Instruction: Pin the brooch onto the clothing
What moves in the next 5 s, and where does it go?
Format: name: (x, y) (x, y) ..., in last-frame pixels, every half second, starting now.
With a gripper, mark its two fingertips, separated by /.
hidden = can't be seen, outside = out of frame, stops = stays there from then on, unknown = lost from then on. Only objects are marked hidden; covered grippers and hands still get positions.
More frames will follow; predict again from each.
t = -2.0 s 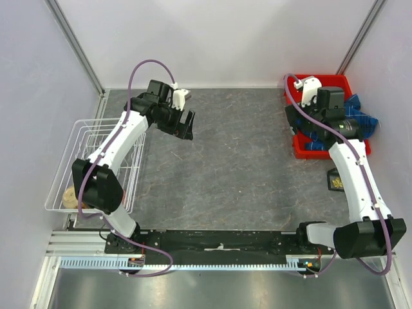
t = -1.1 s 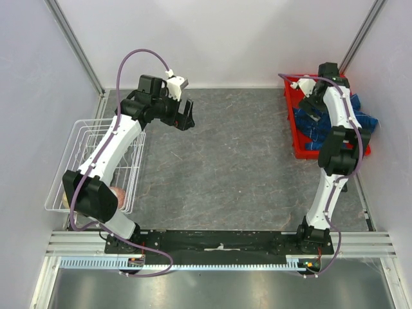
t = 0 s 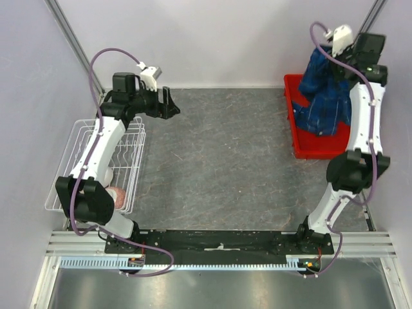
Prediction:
blue plaid shirt: (325, 95) (245, 65) (230, 128) (236, 148) (236, 148) (236, 148) (235, 146) (223, 125) (221, 154) (220, 162) (220, 162)
left gripper: (180, 112)/(167, 118) (173, 104)/(158, 117) (169, 120)/(153, 131) (188, 143)/(171, 148) (205, 135)/(190, 137) (219, 135)/(206, 136) (222, 111)/(216, 114) (220, 82)/(216, 85) (213, 171)/(203, 169) (183, 140)/(162, 144) (168, 130)/(151, 137)
right gripper: (332, 68)/(335, 71) (261, 55)/(264, 59) (238, 119)/(243, 122) (256, 141)/(266, 142) (261, 146)/(271, 146) (264, 147)/(274, 147) (265, 145)/(274, 145) (266, 133)/(276, 133) (264, 136)/(274, 136) (239, 154)/(250, 156) (197, 187)/(213, 188)

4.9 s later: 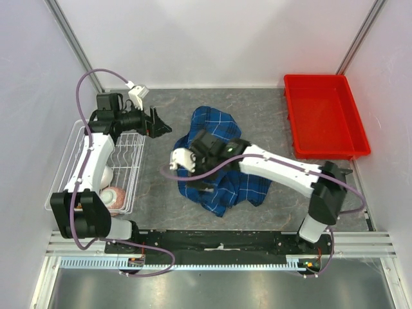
blue plaid shirt: (220, 162) (220, 162) (221, 162) (224, 162) (226, 161) (233, 158) (237, 158) (240, 158) (242, 151) (245, 130) (247, 109)
left gripper: (171, 130)/(153, 137) (157, 127)/(140, 136) (153, 126)/(137, 135) (150, 125)/(134, 134) (150, 125)/(133, 135) (179, 136)/(161, 144) (195, 144)/(180, 149) (202, 134)/(194, 138) (194, 120)/(191, 123) (168, 103)/(165, 108) (142, 86)/(140, 92)
right gripper: (196, 188)/(212, 189) (200, 184)/(216, 184) (182, 188)/(193, 189) (183, 178)/(190, 180) (187, 157)/(191, 160) (251, 136)/(255, 139) (268, 138)/(272, 141) (272, 134)/(276, 137) (282, 116)/(286, 121) (307, 79)/(309, 84) (331, 41)/(333, 46)

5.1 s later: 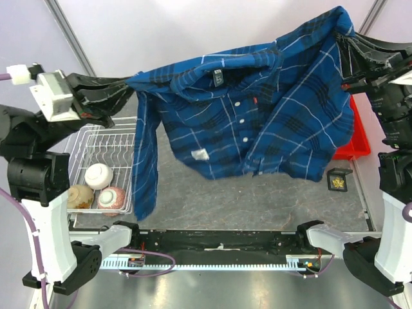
blue plaid shirt: (248, 111) (220, 158) (210, 179) (210, 179) (211, 176) (215, 168) (216, 167) (216, 167) (216, 167) (219, 166) (223, 163)
left gripper: (133, 80)/(132, 87) (161, 83)/(158, 89) (178, 110)/(166, 114) (190, 140)/(178, 140) (189, 151)/(180, 149) (190, 138)/(178, 136) (186, 139)/(174, 138) (182, 144)/(168, 144) (182, 144)/(169, 144) (189, 147)/(176, 145) (190, 147)/(178, 146)
right gripper: (337, 33)/(339, 39) (270, 82)/(273, 88) (251, 116)/(263, 113) (242, 150)/(250, 146) (237, 153)/(244, 150) (228, 160)/(236, 161) (222, 183)/(230, 186) (224, 193)/(229, 195) (225, 174)/(230, 177) (276, 117)/(280, 121) (325, 119)/(329, 121)

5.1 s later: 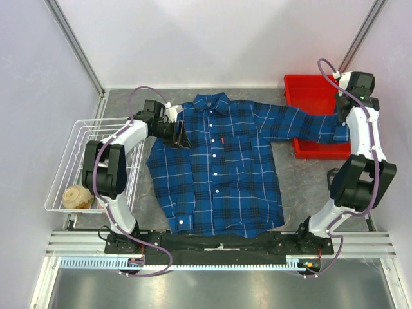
left gripper: (191, 147)/(178, 146) (188, 154)/(175, 153) (184, 177)/(170, 177) (186, 175)/(175, 174) (186, 156)/(178, 154) (179, 152)/(173, 148) (183, 143)/(175, 139) (193, 135)/(186, 132) (196, 134)/(189, 132) (188, 134)/(182, 131) (180, 133)/(174, 131)
right gripper: (339, 121)/(342, 123) (326, 118)/(338, 116) (304, 119)/(316, 117) (305, 123)/(314, 123) (313, 133)/(321, 133) (314, 138)/(321, 138) (316, 136)/(323, 135) (316, 135)/(322, 134) (318, 134)/(324, 134) (328, 133)/(333, 134) (338, 133)/(342, 133)

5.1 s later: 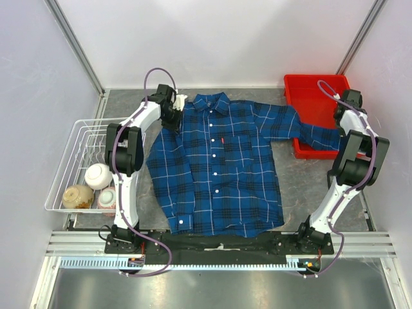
left gripper: (178, 133)/(173, 131) (181, 130)/(175, 128) (190, 130)/(182, 128) (183, 175)/(171, 174) (177, 223)/(162, 222) (186, 241)/(173, 236) (184, 230)/(174, 228) (185, 225)/(173, 223) (183, 228)/(176, 226) (170, 211)/(166, 210) (139, 164)/(135, 165)
right gripper: (339, 133)/(343, 133) (341, 131)/(346, 131) (341, 128)/(349, 128) (308, 127)/(318, 124) (276, 127)/(288, 122) (275, 135)/(288, 130) stops

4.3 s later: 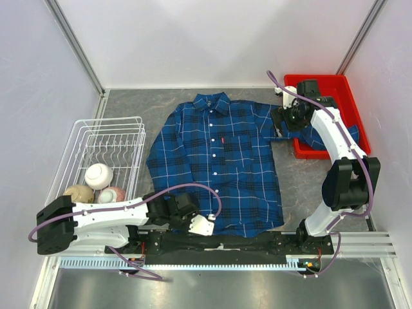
blue plaid shirt: (225, 163) (223, 161) (222, 159) (220, 158) (219, 159) (220, 160) (220, 160) (220, 160) (220, 159) (221, 157) (224, 153)
left gripper: (182, 230)/(178, 228) (152, 183)/(148, 183) (121, 136)/(117, 138) (93, 103)/(89, 107) (82, 129)/(79, 133) (97, 142)/(89, 147) (112, 140)/(100, 144) (121, 146)/(109, 153) (122, 147)/(109, 154) (123, 145)/(110, 153) (125, 144)/(113, 152)
right gripper: (278, 136)/(290, 131) (277, 135)/(289, 130) (276, 134)/(288, 129) (274, 133)/(287, 127) (269, 135)/(281, 129) (242, 150)/(254, 145) (183, 191)/(195, 195) (158, 218)/(169, 219) (161, 213)/(169, 215) (178, 194)/(183, 196) (208, 166)/(214, 166)

